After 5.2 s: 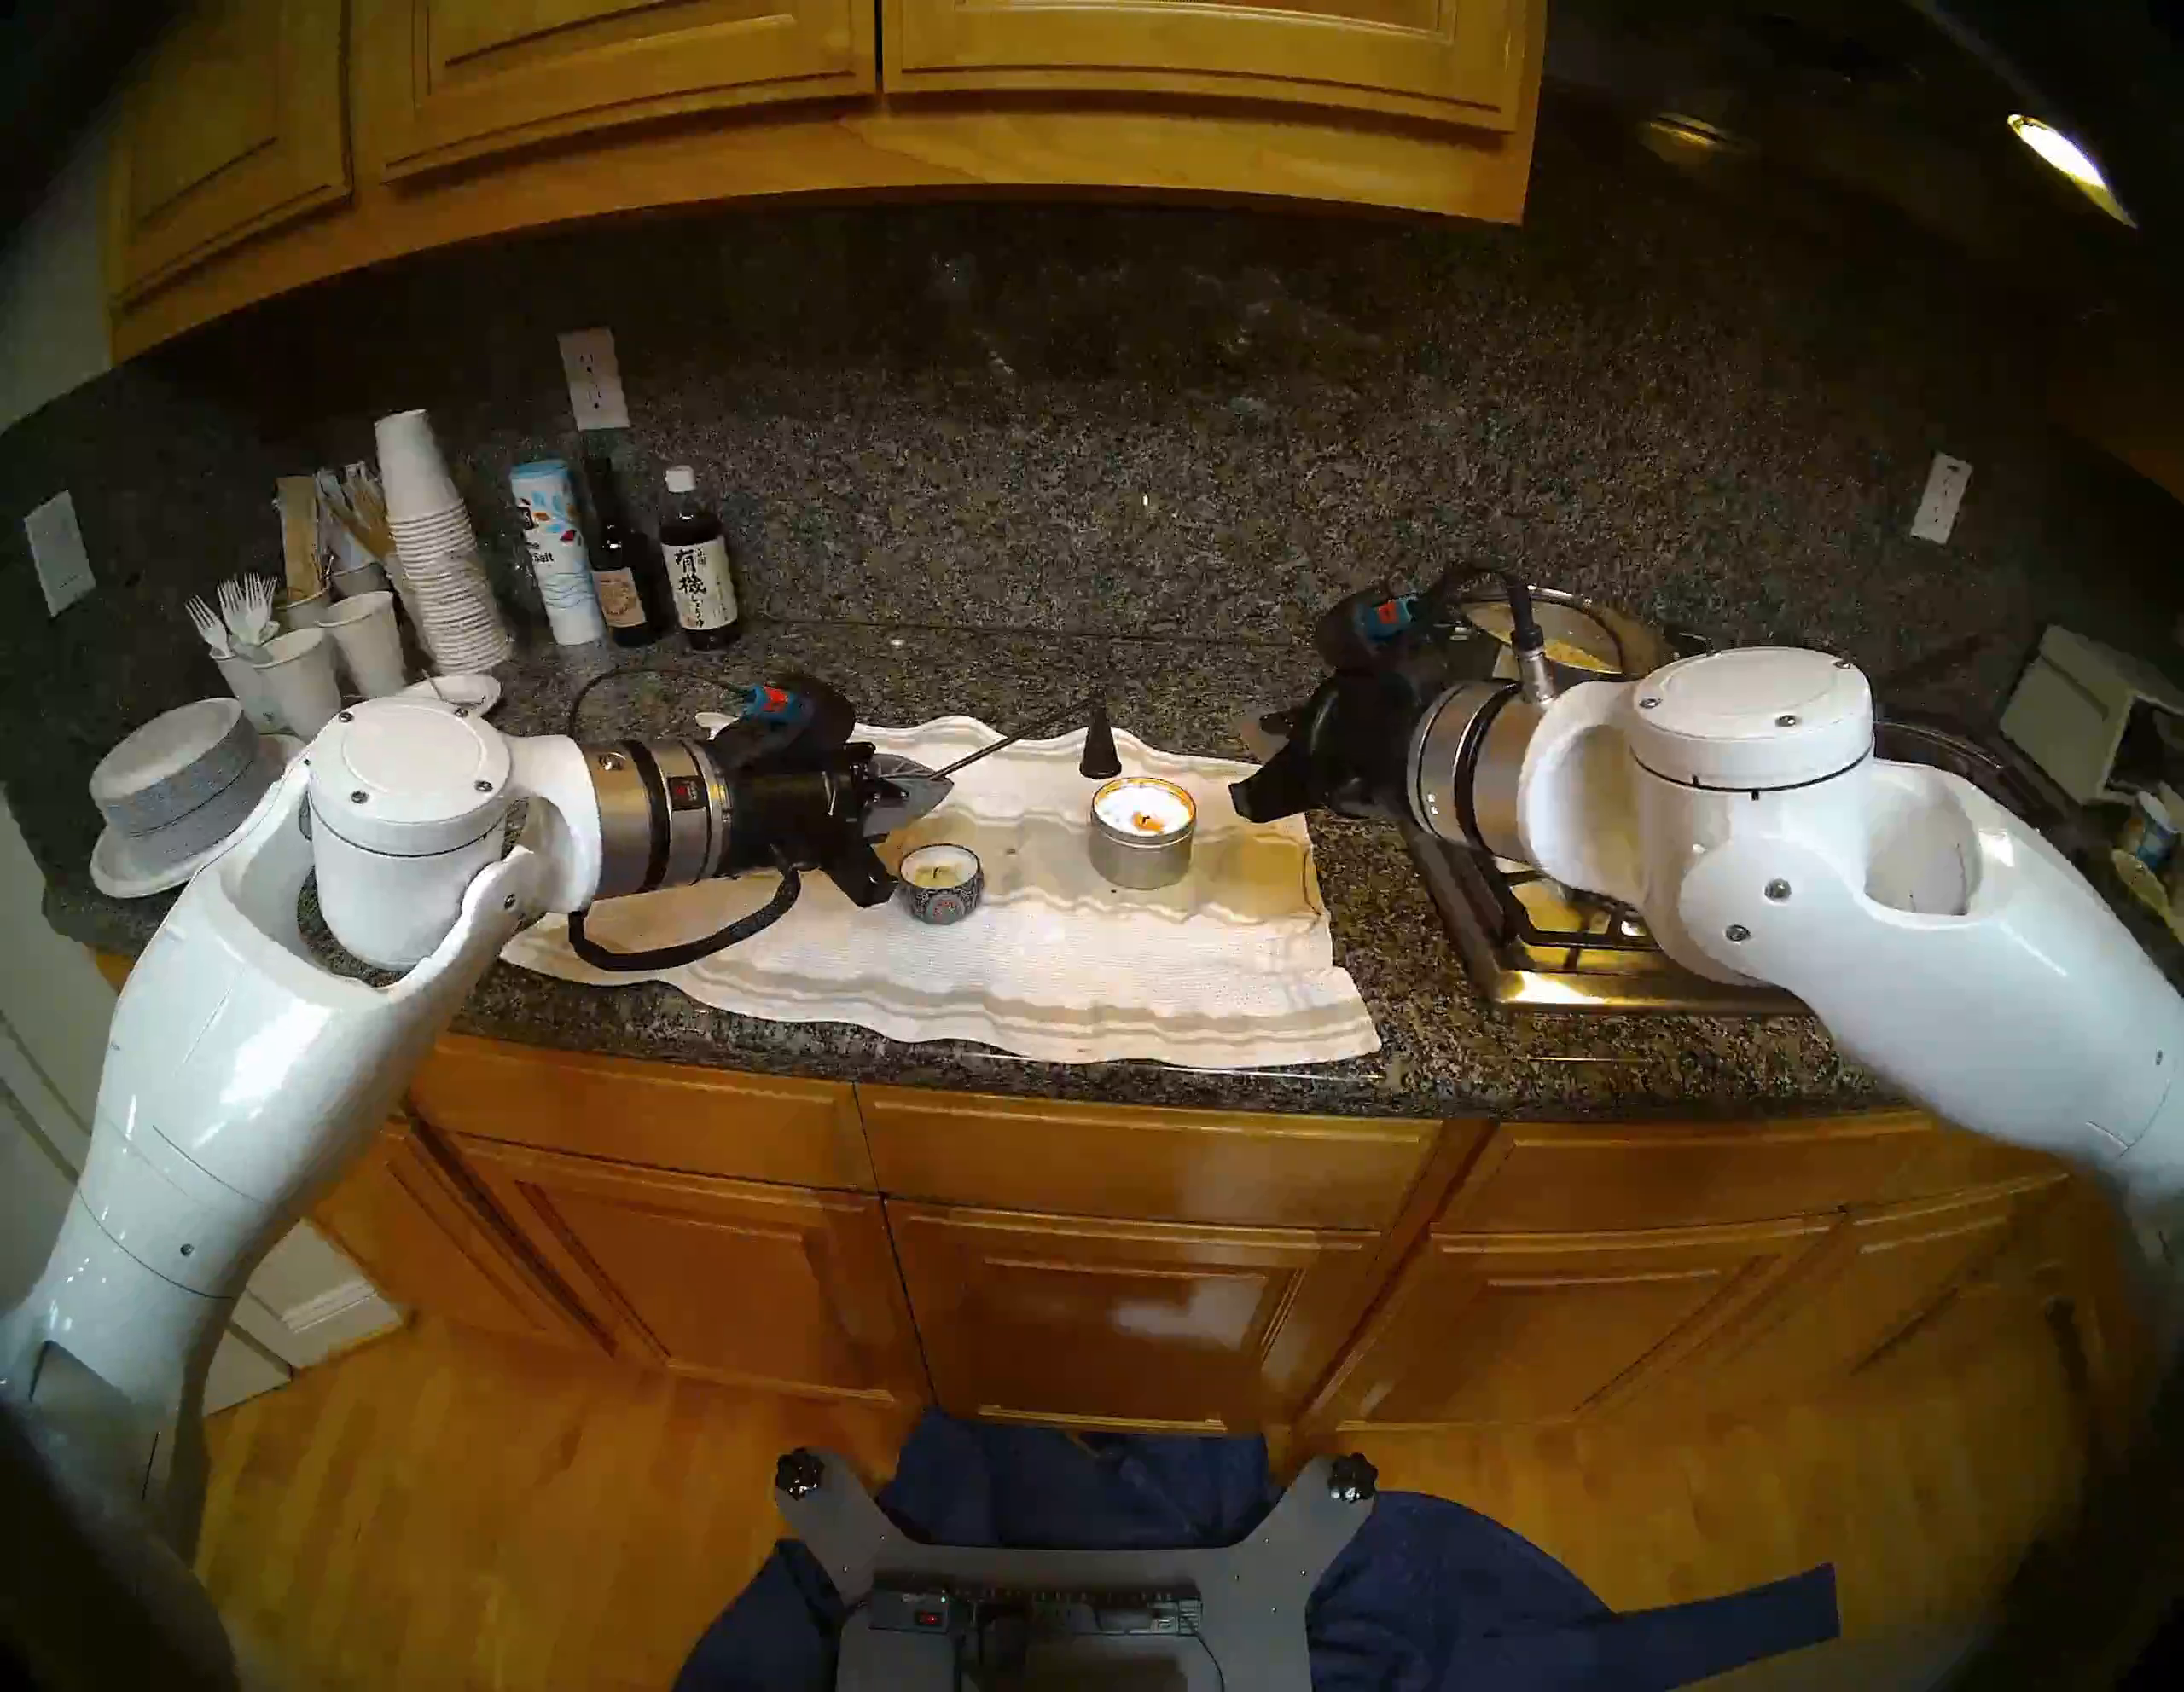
black long-handled candle snuffer: (976, 754) (996, 747) (1020, 764) (1036, 779) stops
robot's left gripper: (902, 782)/(905, 785) (926, 771)/(928, 774) (957, 781)/(959, 784) (973, 800)/(975, 803) stops

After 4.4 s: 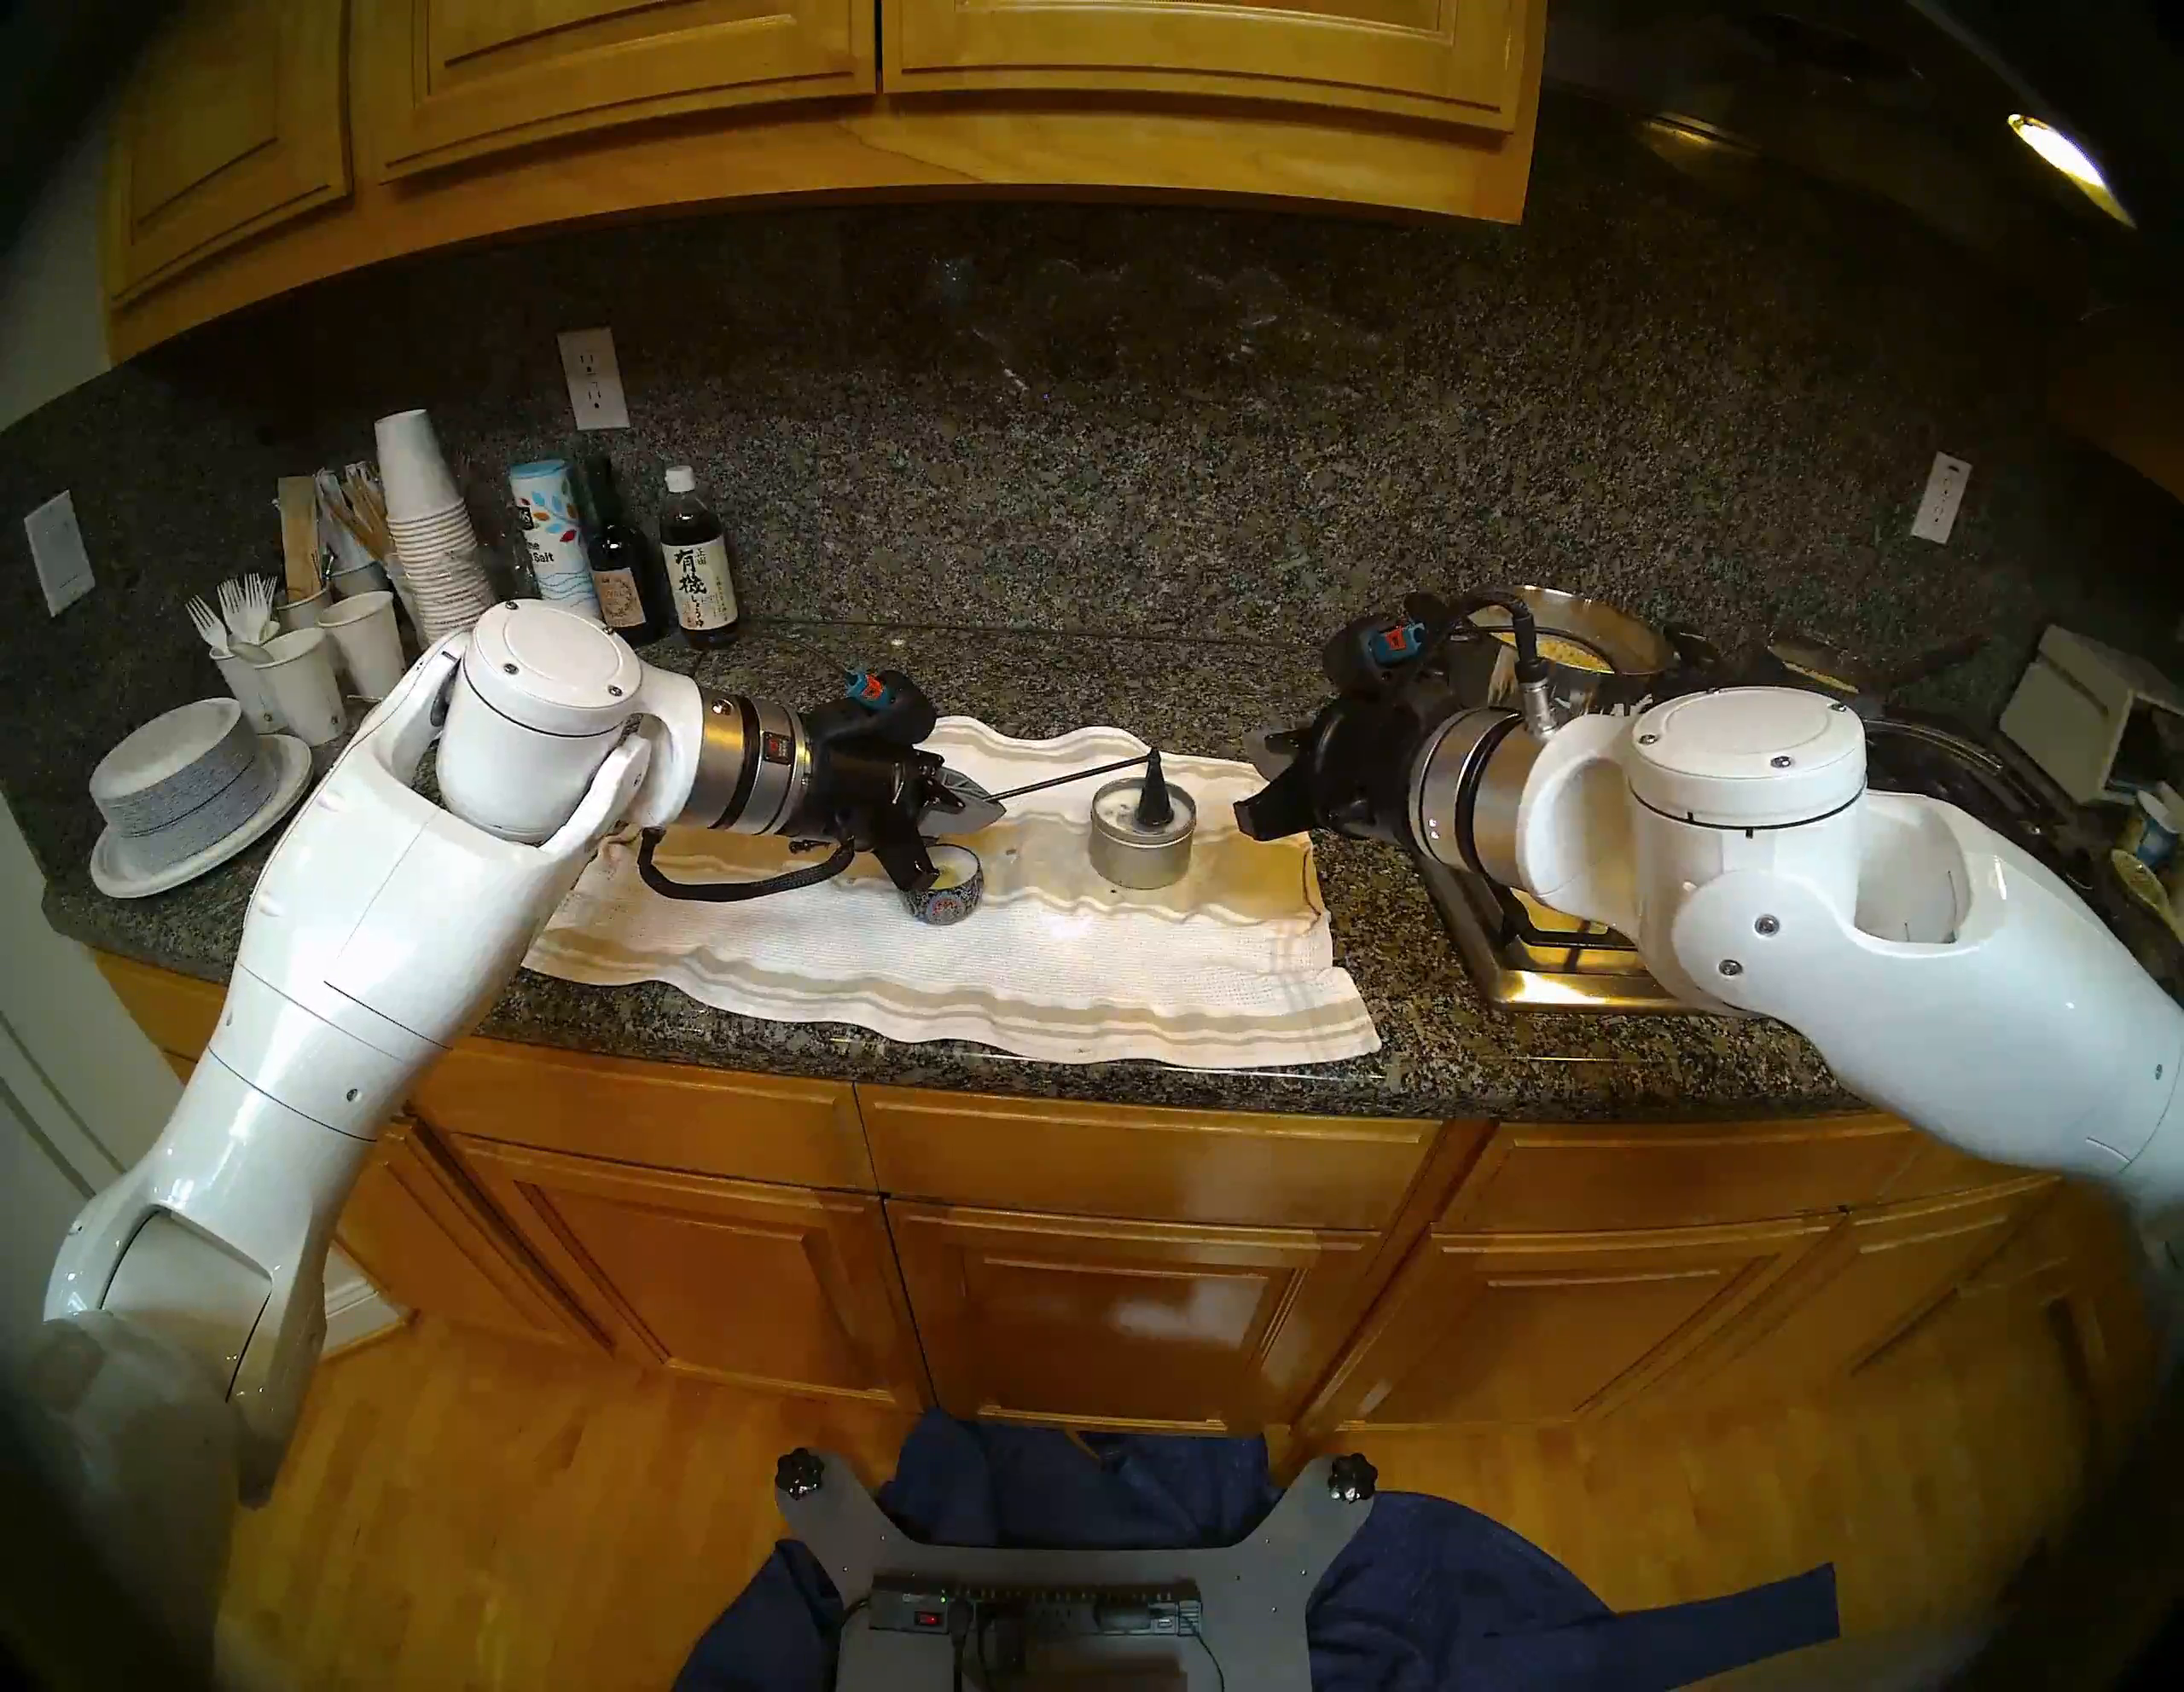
black long-handled candle snuffer: (1034, 785) (1034, 787) (1034, 772) (1013, 733) (911, 699) (792, 699) (708, 729) (661, 766) (655, 778) (655, 793) (655, 809)
robot's left gripper: (960, 797)/(962, 800) (960, 801)/(962, 805) (963, 790)/(964, 793) (956, 745)/(958, 748) (834, 711)/(836, 714) (712, 720)/(714, 723) (632, 758)/(635, 761) (585, 794)/(588, 796) (589, 802)/(592, 804) (594, 819)/(596, 821) (599, 837)/(602, 840)
robot's right gripper: (1288, 746)/(1285, 747) (1280, 747)/(1278, 749) (1275, 747)/(1273, 748) (1271, 747)/(1268, 748) (1266, 747)/(1263, 748) (1257, 739)/(1255, 741) (1247, 736)/(1244, 738) (1246, 733)/(1244, 734) (1249, 729)/(1247, 731) (1265, 728)/(1262, 729) (1274, 728)/(1272, 730)

